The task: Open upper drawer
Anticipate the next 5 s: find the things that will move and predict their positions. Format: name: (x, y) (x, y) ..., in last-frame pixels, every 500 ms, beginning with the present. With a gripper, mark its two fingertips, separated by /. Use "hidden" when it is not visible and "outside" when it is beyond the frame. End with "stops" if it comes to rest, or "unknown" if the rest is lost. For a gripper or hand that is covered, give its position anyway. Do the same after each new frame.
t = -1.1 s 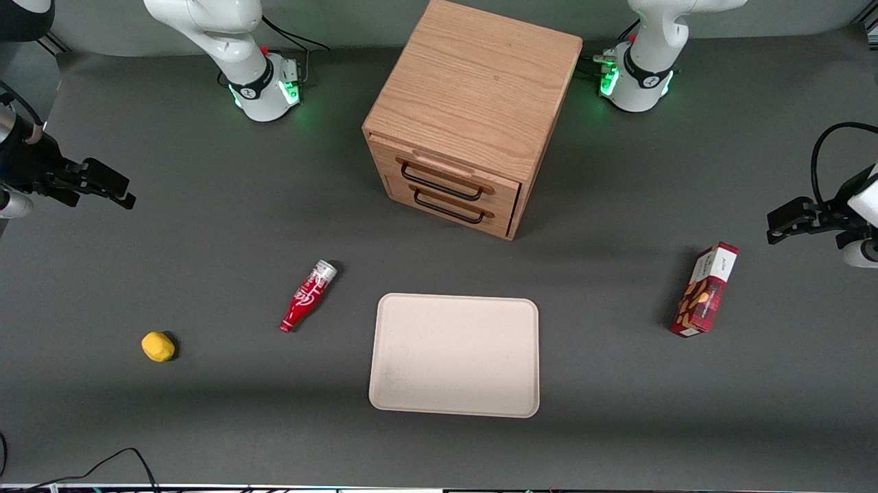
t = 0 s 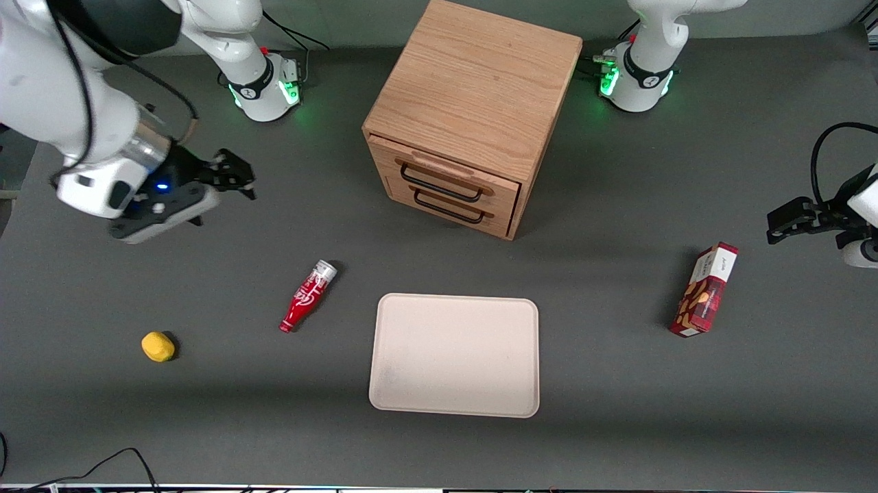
wooden upper drawer with black handle: (462, 133) (462, 133) (462, 133) (462, 133) (459, 140) (453, 156) (446, 174) (433, 204) (427, 216) stops
left gripper: (254, 196)/(250, 174) (354, 177)/(341, 159) (423, 170)/(405, 159) (439, 176)/(428, 169) (443, 188)/(437, 183) (435, 206)/(430, 201) (425, 226)/(423, 221) (409, 261)/(406, 256) (401, 270)/(397, 263) (394, 260)/(384, 251) (388, 251)/(373, 240)

